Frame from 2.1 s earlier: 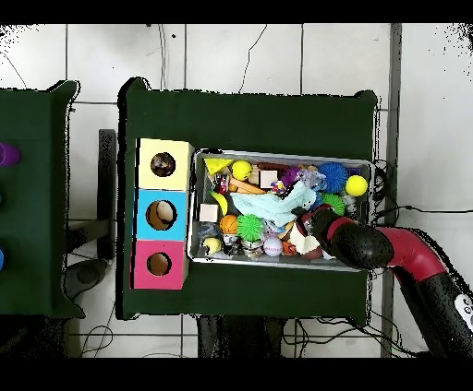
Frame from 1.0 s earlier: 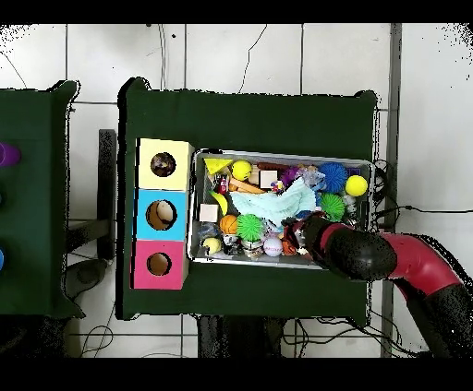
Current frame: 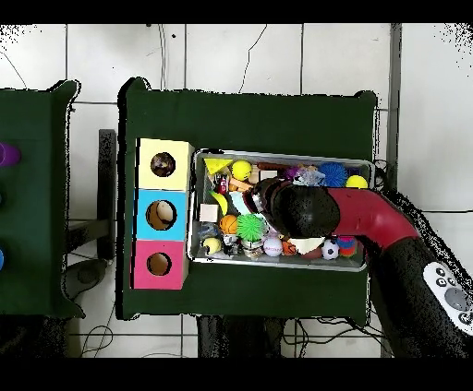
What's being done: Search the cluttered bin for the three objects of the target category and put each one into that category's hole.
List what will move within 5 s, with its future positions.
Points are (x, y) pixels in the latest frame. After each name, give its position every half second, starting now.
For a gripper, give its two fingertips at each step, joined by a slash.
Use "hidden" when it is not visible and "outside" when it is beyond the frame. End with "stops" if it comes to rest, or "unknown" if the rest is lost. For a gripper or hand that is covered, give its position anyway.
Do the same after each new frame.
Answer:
gripper: (258, 186)/(258, 186) (272, 171)/(272, 171) (279, 151)/(279, 151) (281, 143)/(281, 143) (295, 145)/(295, 145) (302, 148)/(302, 148) (299, 148)/(299, 148) (288, 163)/(288, 163) (289, 168)/(289, 168) (291, 172)/(297, 171) (286, 177)/(300, 174)

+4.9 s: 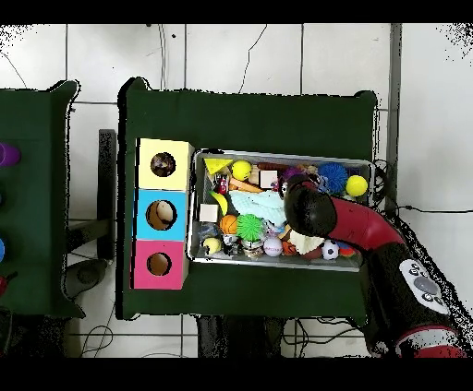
gripper: (286, 177)/(300, 174) (277, 185)/(291, 182) (264, 195)/(278, 193) (259, 192)/(272, 190) (260, 192)/(273, 190) (275, 181)/(289, 179) (281, 175)/(295, 175) (275, 179)/(289, 179) (274, 182)/(288, 182) (270, 183)/(284, 183) (267, 182)/(281, 182)

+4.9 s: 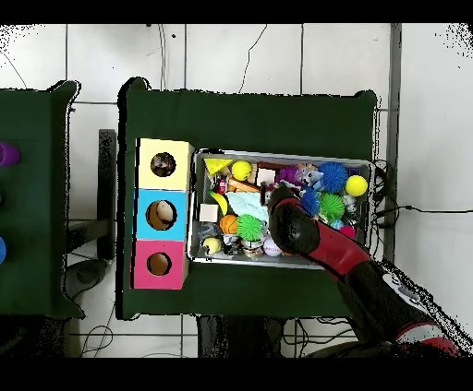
small multicolored ball: (274, 190) (274, 190) (272, 192) (270, 197) (268, 201) (268, 202) (266, 203) (266, 204) (265, 203) (265, 199) (265, 199)
wooden cube: (266, 178) (266, 178) (263, 180) (261, 183) (260, 185) (260, 186) (259, 187) (259, 187) (259, 190) stops
gripper: (267, 182)/(281, 182) (267, 182)/(281, 182) (265, 185)/(278, 184) (261, 191)/(275, 188) (259, 199)/(271, 195) (259, 198)/(272, 195) (261, 199)/(265, 198) (261, 199)/(264, 198) (262, 202)/(262, 202) (264, 216)/(264, 216) (265, 228)/(265, 228)

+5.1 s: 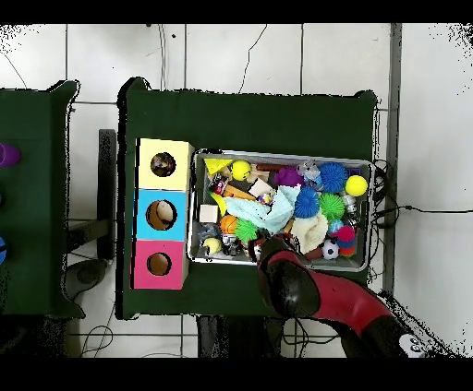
gripper: (264, 229)/(264, 229) (258, 235)/(258, 235) (247, 237)/(261, 233) (245, 236)/(259, 232) (243, 230)/(257, 227) (243, 222)/(257, 219) (243, 216)/(258, 214) (244, 213)/(258, 210) (251, 207)/(265, 206) (259, 204)/(273, 203) (257, 200)/(270, 199)

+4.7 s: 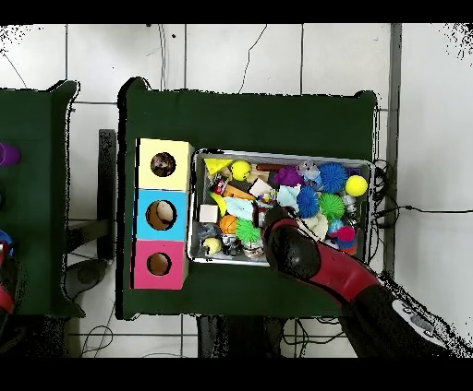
small multicolored ball: (265, 198) (262, 195) (258, 191) (258, 190) (257, 190) (256, 188) (255, 186) stops
wooden cube: (261, 190) (260, 190) (258, 187) (259, 187) (259, 186) (257, 185) (255, 184) stops
gripper: (259, 203)/(274, 202) (253, 199)/(267, 198) (245, 194)/(258, 193) (246, 194)/(259, 193) (247, 193)/(261, 191) (247, 191)/(261, 189) (255, 189)/(255, 189) (257, 184)/(257, 184) (260, 181)/(260, 181) (269, 176)/(269, 176) (272, 177)/(276, 177)

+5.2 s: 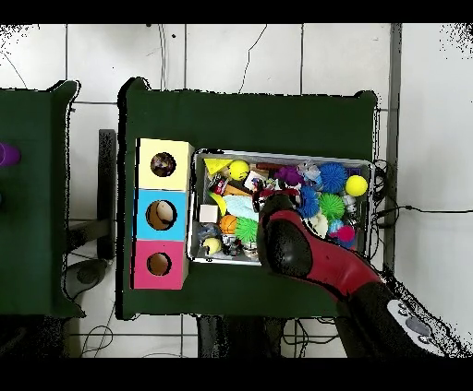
gripper: (266, 180)/(281, 178) (267, 182)/(282, 180) (261, 181)/(276, 180) (246, 177)/(261, 175) (245, 179)/(260, 178) (250, 180)/(264, 179) (249, 181)/(263, 180) (246, 182)/(260, 181) (246, 182)/(260, 181) (246, 182)/(260, 181) (252, 179)/(266, 178)

